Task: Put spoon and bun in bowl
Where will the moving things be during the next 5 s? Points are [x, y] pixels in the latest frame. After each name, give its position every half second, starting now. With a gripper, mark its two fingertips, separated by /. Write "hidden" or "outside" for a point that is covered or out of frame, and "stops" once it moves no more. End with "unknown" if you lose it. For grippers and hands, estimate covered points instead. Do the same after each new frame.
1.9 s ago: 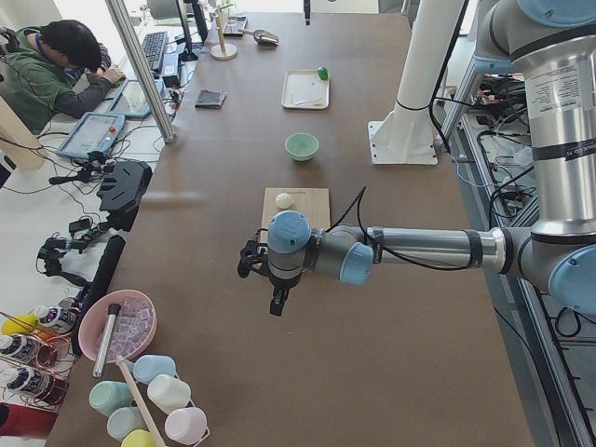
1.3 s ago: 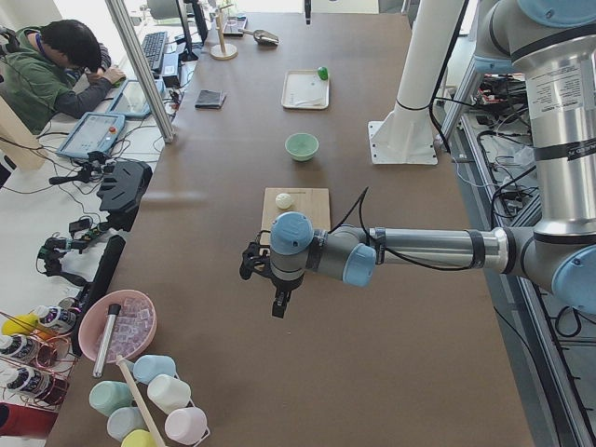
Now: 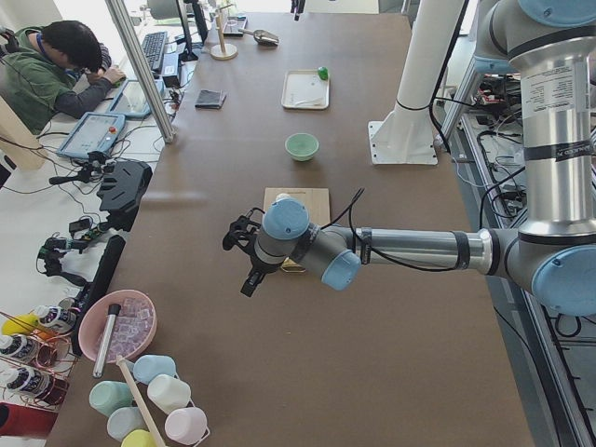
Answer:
robot's left gripper: [249, 290]/[266, 263] [246, 281]/[264, 256] [255, 261]/[272, 236] stops
robot's right gripper: [293, 18]/[289, 11] [289, 27]/[287, 21] [289, 55]/[288, 49] [297, 89]/[297, 79] [309, 102]/[307, 93] [304, 99]/[302, 93] [303, 102]/[302, 97] stops

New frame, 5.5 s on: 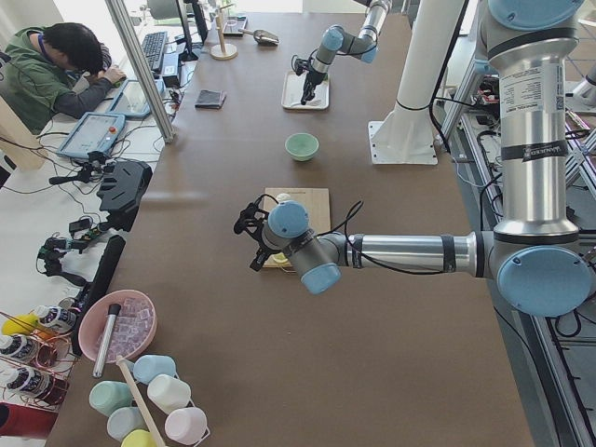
white spoon: [309, 102] [306, 114] [302, 127] [300, 137] [301, 141] [301, 142] [300, 142] [299, 142] [299, 142] [299, 142] hidden
robot's left gripper: [257, 263]/[273, 238] [257, 262]/[273, 238] [256, 261]/[272, 237] [257, 260]/[273, 236] [257, 259]/[273, 235] [257, 259]/[273, 235] [259, 241]/[274, 218] [264, 219]/[279, 200] [271, 206]/[285, 190] [276, 203]/[288, 190] [279, 183]/[283, 177]
robot's right gripper: [300, 103]/[299, 101] [296, 108]/[298, 106] [295, 121]/[297, 119] [291, 133]/[294, 131] [296, 135]/[298, 134] [292, 134]/[301, 127] [288, 114]/[297, 103] [285, 82]/[287, 70] [285, 72]/[284, 62] stops

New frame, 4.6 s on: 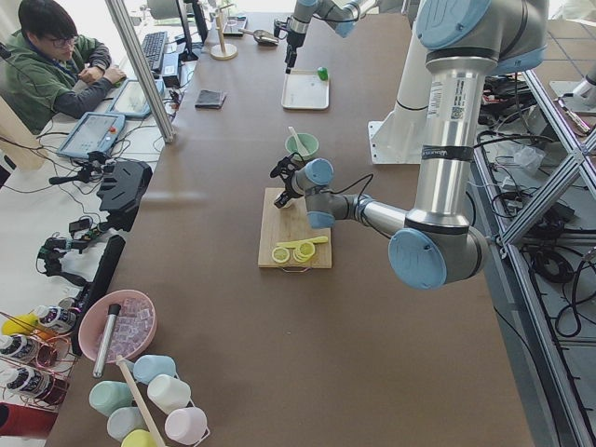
white bun: [283, 200] hidden hidden hidden [305, 152] stops
robot's left gripper: [276, 203]/[288, 190] [279, 178]/[282, 173] [288, 143]/[290, 140] [295, 137]/[298, 131] [290, 149]/[298, 130] [264, 190]/[274, 170] [244, 238]/[259, 215] [229, 287]/[248, 260] [259, 340]/[273, 307] [272, 348]/[285, 315] [273, 347]/[286, 313]
robot's right gripper: [284, 72]/[283, 62] [284, 72]/[283, 62] [284, 72]/[284, 62] [284, 73]/[284, 63] [284, 73]/[283, 63] [281, 59]/[278, 48] [285, 24]/[281, 15] [296, 10]/[292, 2] [302, 10]/[300, 3] stops

